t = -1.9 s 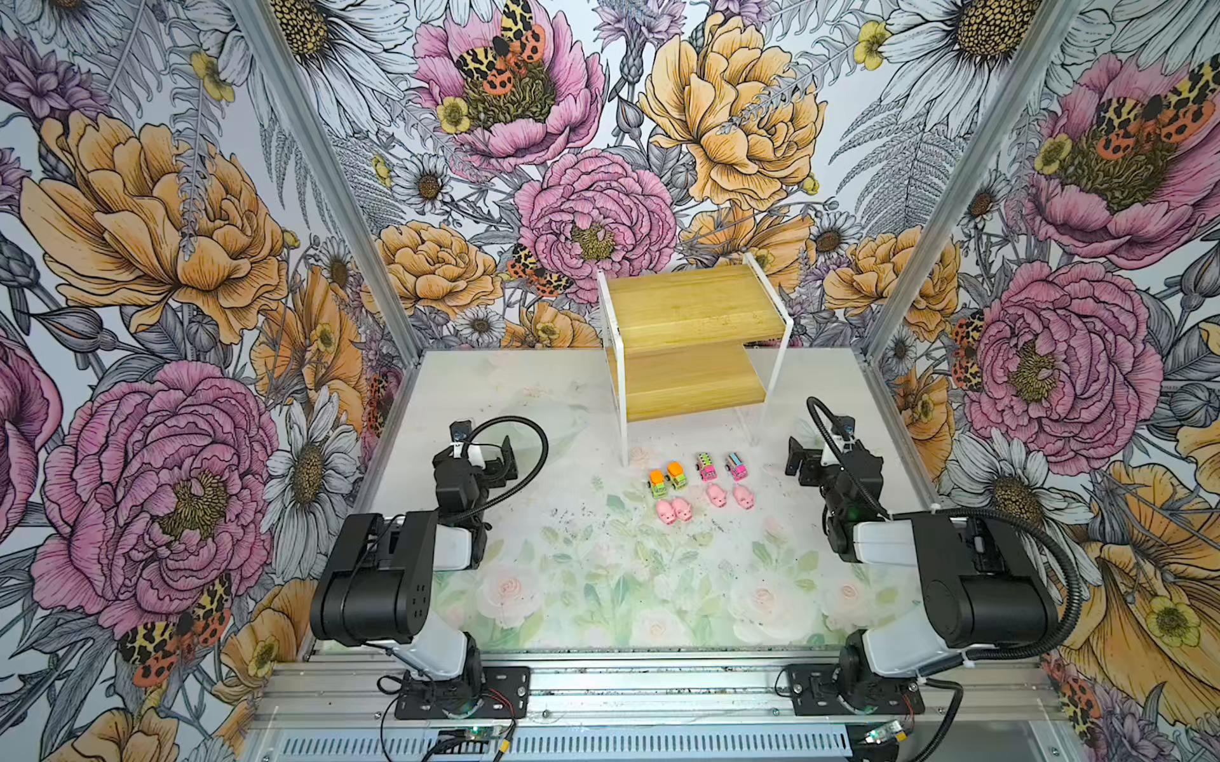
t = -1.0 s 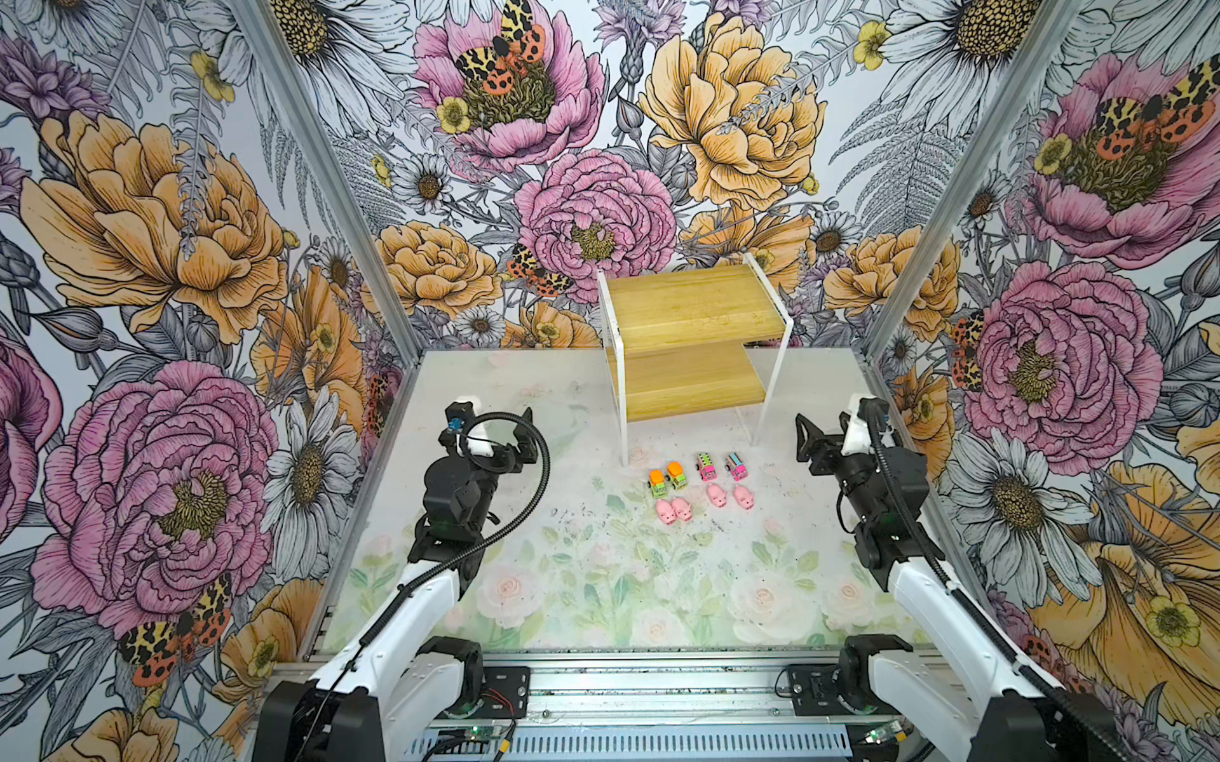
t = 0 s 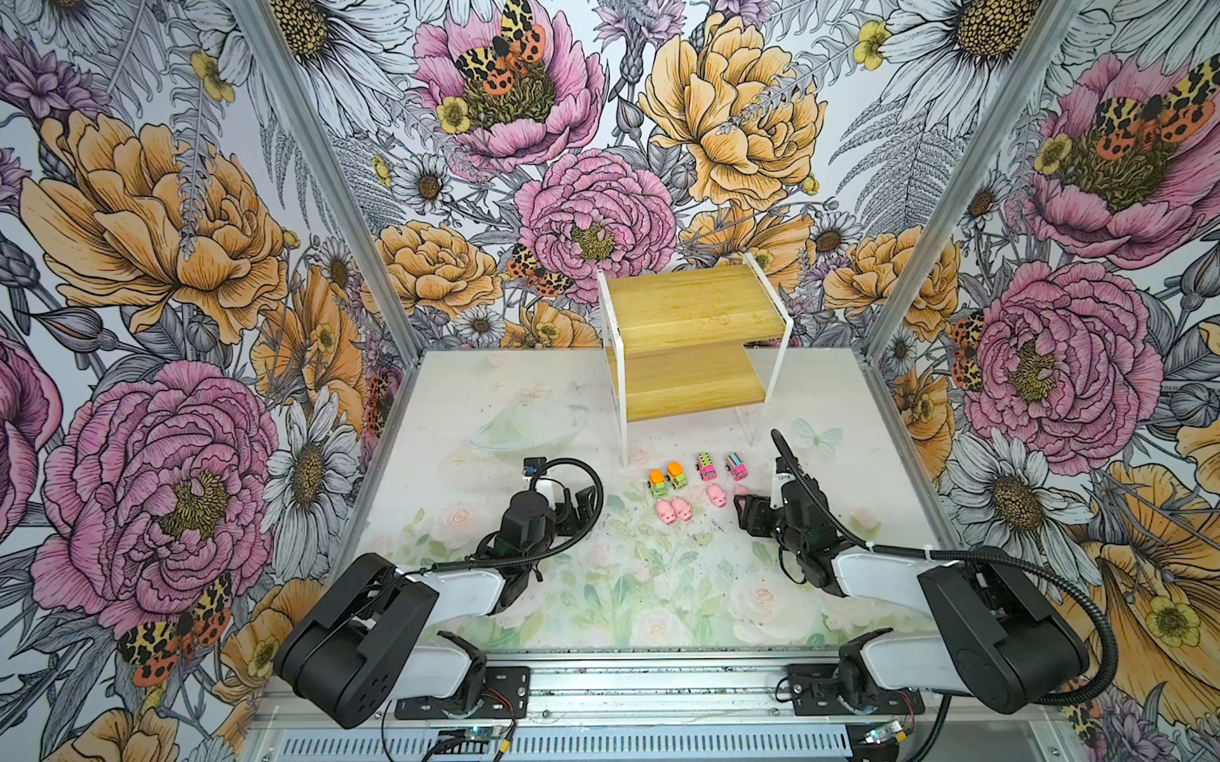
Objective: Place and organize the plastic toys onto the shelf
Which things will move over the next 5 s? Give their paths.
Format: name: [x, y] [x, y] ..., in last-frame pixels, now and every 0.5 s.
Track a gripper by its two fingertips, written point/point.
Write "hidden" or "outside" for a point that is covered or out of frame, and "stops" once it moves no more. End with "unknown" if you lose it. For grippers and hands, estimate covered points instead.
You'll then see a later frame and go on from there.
pink toy pig: [743, 495] hidden hidden [743, 495] [743, 495] [743, 495] [742, 491] [745, 462] [751, 416] [745, 394] [740, 388]
right gripper: [734, 495]/[766, 493] [736, 484]/[766, 484] [733, 486]/[760, 486] [730, 490]/[753, 488] [732, 495]/[749, 493] [734, 495]/[749, 493] [733, 490]/[749, 488] [736, 462]/[753, 459] [743, 418]/[760, 415] [738, 398]/[755, 394] [734, 392]/[750, 388]

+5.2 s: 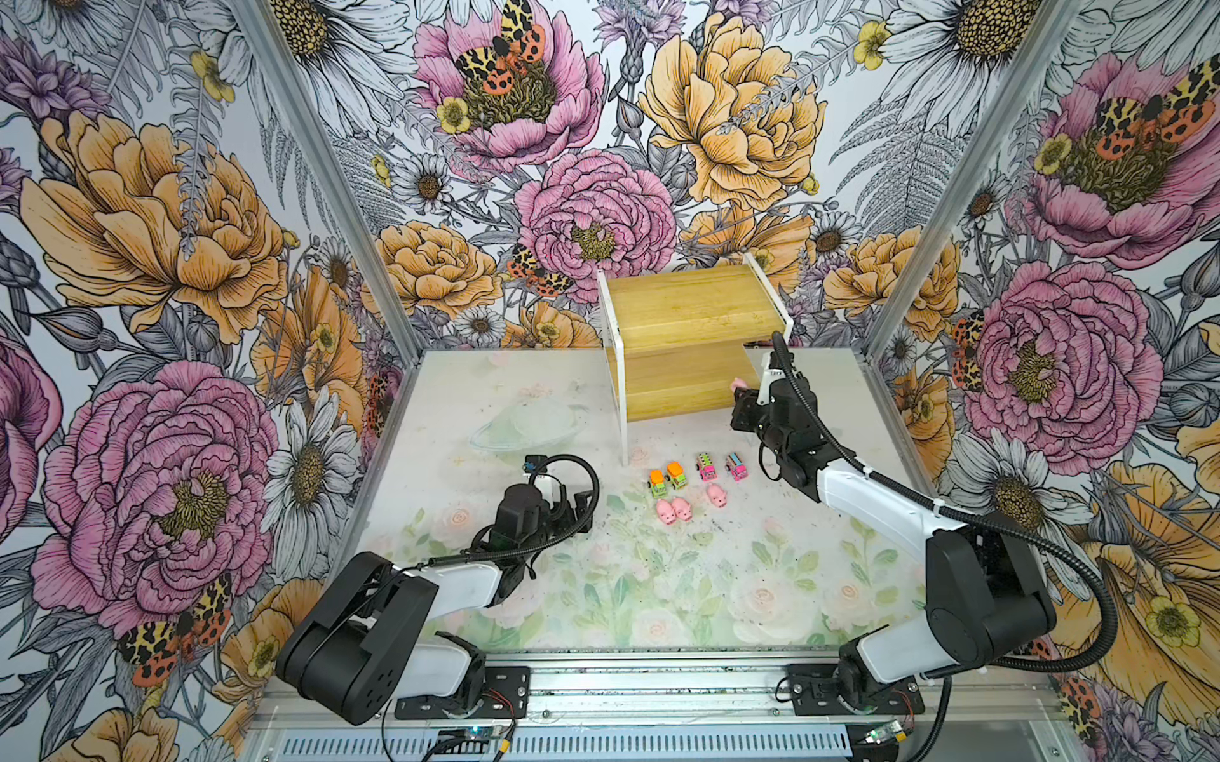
right gripper: [734, 391]/[749, 387] [734, 385]/[751, 383] [732, 389]/[747, 385] [729, 389]/[748, 385] [727, 391]/[752, 389] [731, 415]/[761, 413] [726, 467]/[759, 465] [711, 504]/[742, 499] [706, 502]/[735, 496] [707, 497]/[729, 491] [712, 481]/[730, 476]

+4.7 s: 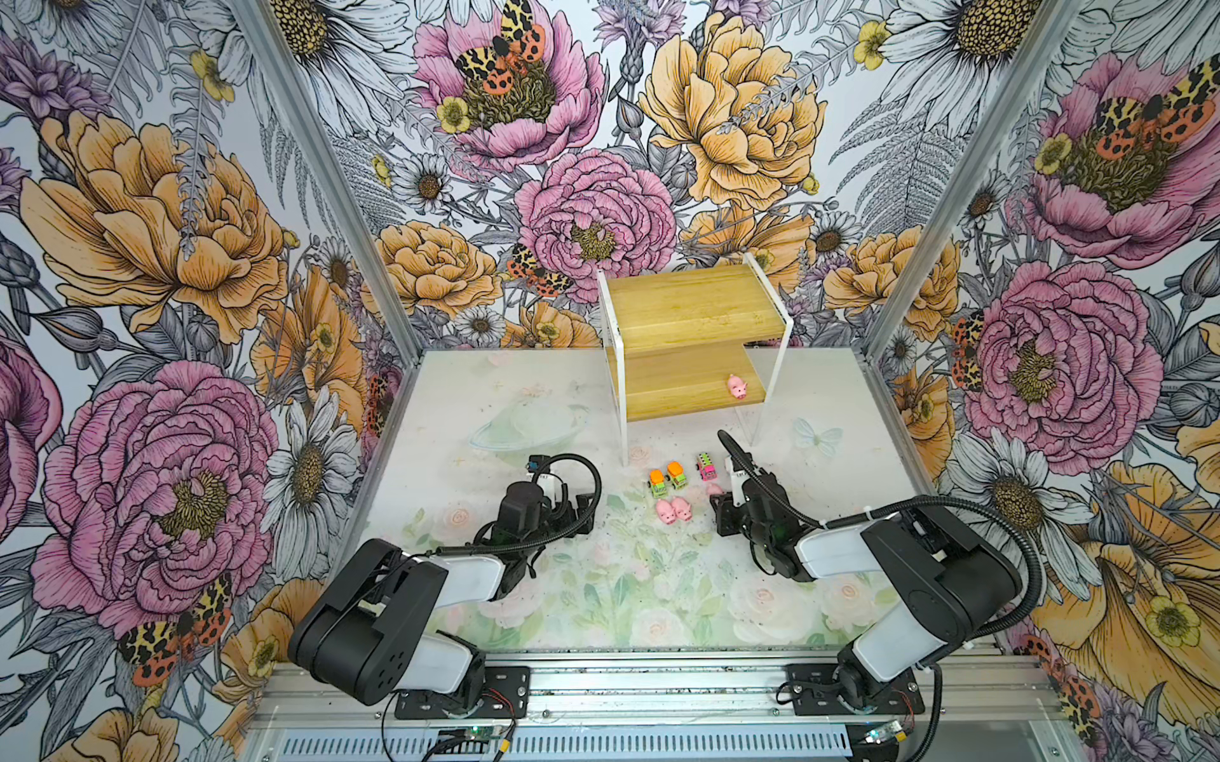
pink toy pig: [717, 493] [722, 466] [721, 422] [708, 389] stops
right gripper: [709, 497]/[726, 491] [715, 470]/[732, 466] [713, 426]/[731, 422] [701, 392]/[718, 390] [697, 386]/[714, 383] [696, 390]/[713, 386] [696, 392]/[714, 388] [691, 395]/[717, 392] [691, 431]/[724, 429] [686, 496]/[719, 491] [676, 523]/[706, 514]

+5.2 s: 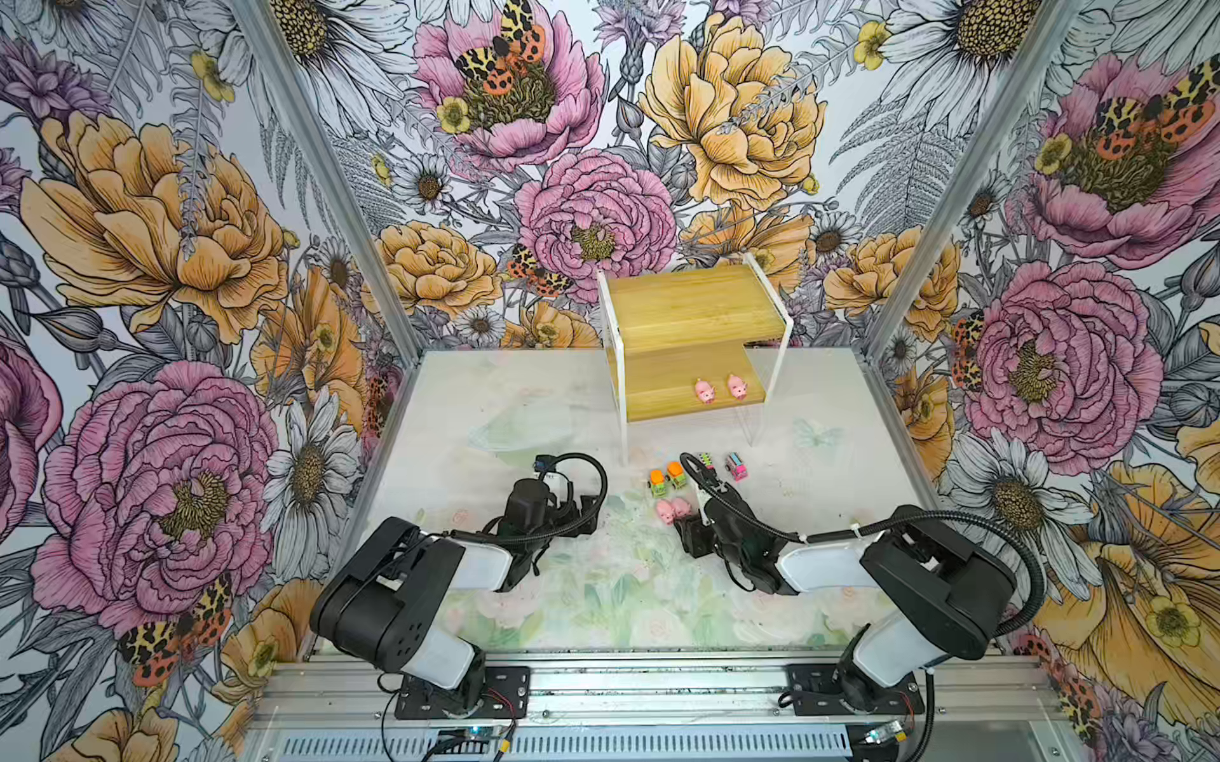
pink toy pig: [682, 509] [682, 505] [681, 503] [683, 502] [685, 480] [681, 399] [673, 401] stops
right gripper: [673, 520]/[701, 511] [673, 512]/[696, 504] [672, 509]/[691, 500] [675, 508]/[691, 501] [676, 486]/[693, 478] [673, 407]/[690, 399] [666, 407]/[683, 399] [669, 402]/[686, 394] [663, 400]/[681, 390] [658, 403]/[681, 389] [664, 428]/[689, 411]

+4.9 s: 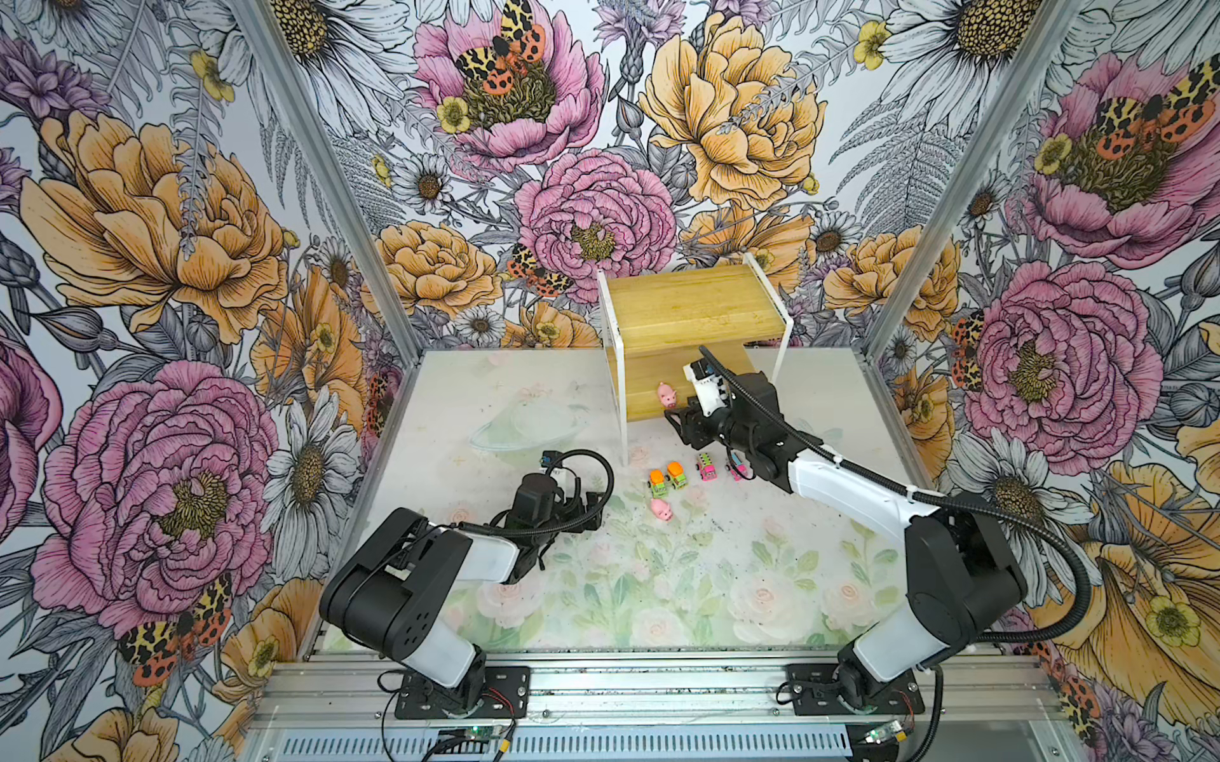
pink toy pig: [660, 509] [660, 509] [660, 509] [660, 509] [660, 509] [658, 492] [652, 444] [647, 407] [646, 397] [639, 393] [635, 394]
right gripper: [665, 415]/[690, 398] [658, 507]/[684, 493] [655, 520]/[680, 507] [653, 518]/[676, 506] [653, 515]/[672, 504] [650, 496]/[667, 487] [644, 448]/[661, 441] [640, 411]/[656, 405] [639, 401]/[656, 397] [631, 396]/[649, 393] [627, 398]/[645, 394]

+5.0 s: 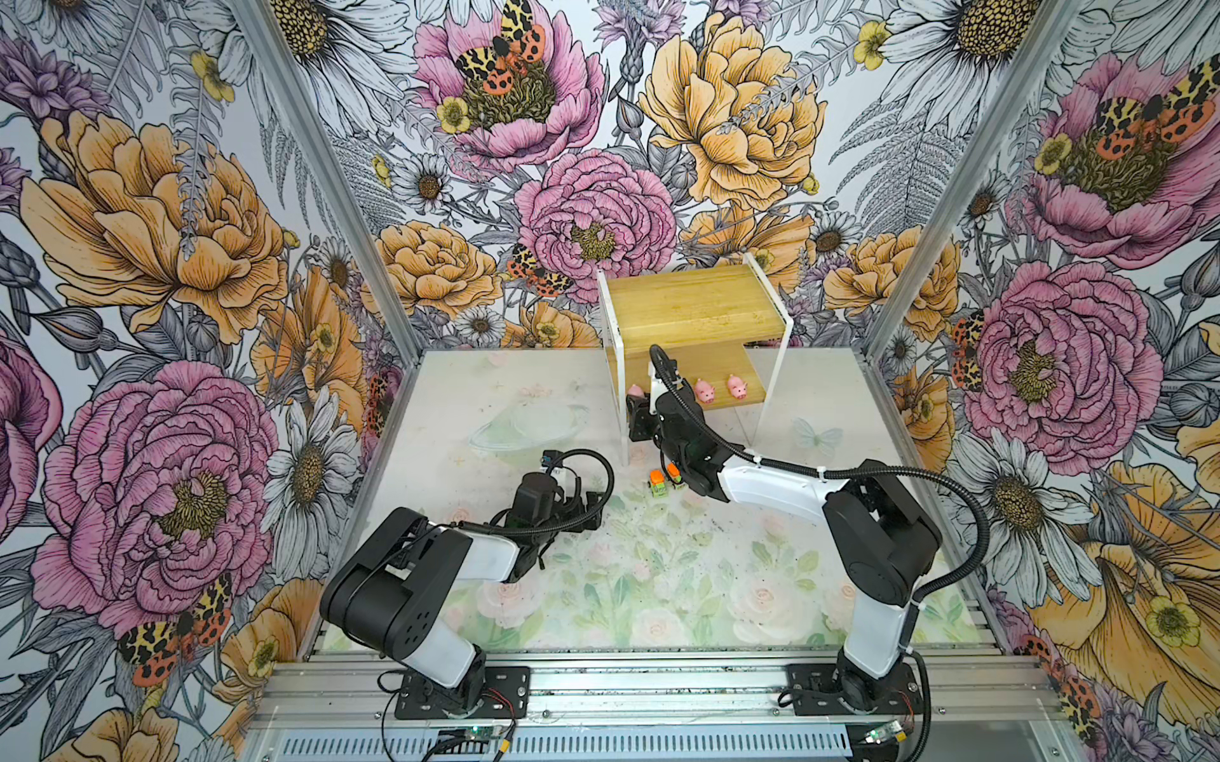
right gripper: [627, 398]/[644, 394] [626, 400]/[644, 396] [625, 402]/[647, 399] [625, 402]/[650, 400] [648, 432]/[680, 426] [681, 484]/[713, 479] [687, 496]/[717, 489] [678, 480]/[706, 474] [669, 480]/[696, 473] [665, 478]/[690, 469] [665, 477]/[687, 469]

